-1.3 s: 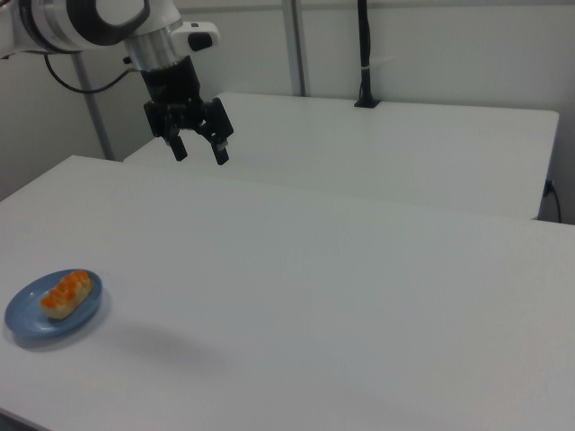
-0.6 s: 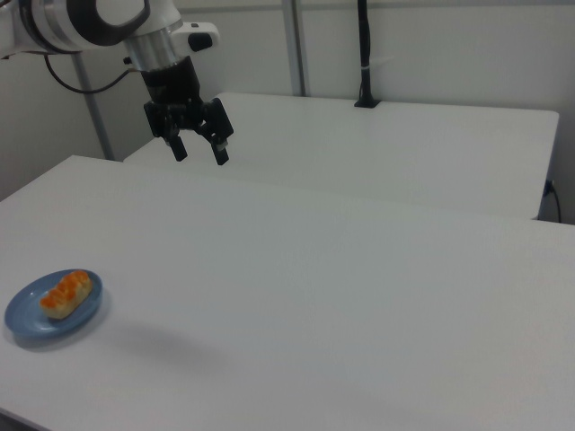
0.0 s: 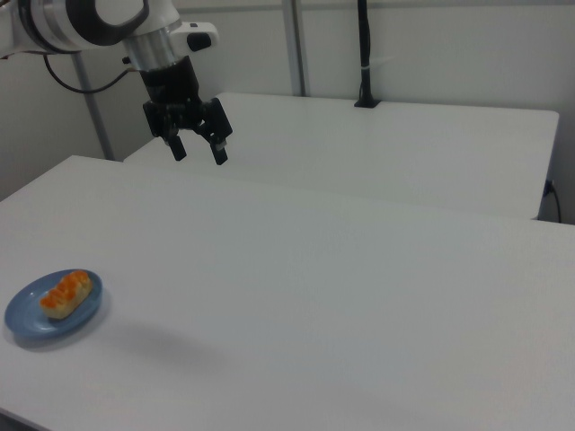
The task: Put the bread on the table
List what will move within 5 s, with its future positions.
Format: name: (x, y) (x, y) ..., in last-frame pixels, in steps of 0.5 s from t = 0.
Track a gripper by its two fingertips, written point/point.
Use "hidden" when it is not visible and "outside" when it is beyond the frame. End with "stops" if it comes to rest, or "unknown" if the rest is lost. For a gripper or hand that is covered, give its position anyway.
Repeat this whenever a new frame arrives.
orange-topped bread: (66, 295) (66, 295) (66, 295) (66, 295) (66, 295) (66, 295) (67, 293) (67, 292) (95, 284) (150, 270) (204, 255)
gripper: (221, 162)/(183, 159) (214, 164)/(175, 163) (189, 177)/(146, 175) (141, 202)/(95, 198) (92, 234)/(55, 225) (85, 269)/(53, 258) (85, 286)/(54, 275) (81, 302)/(56, 292) (83, 277)/(68, 272) (162, 230)/(144, 224) (218, 254)/(200, 250)

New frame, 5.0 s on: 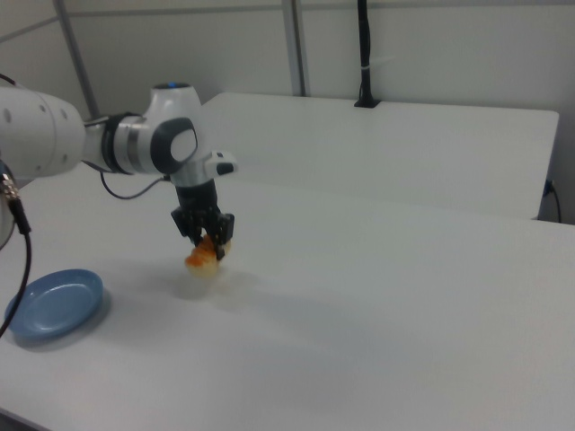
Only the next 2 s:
orange-topped bread: (208, 254) (213, 261) (219, 267) (224, 273) (224, 273)
gripper: (219, 256)/(202, 253) (235, 271)/(209, 266) (243, 253)/(210, 247) (217, 190)/(183, 186) (213, 158)/(178, 150)

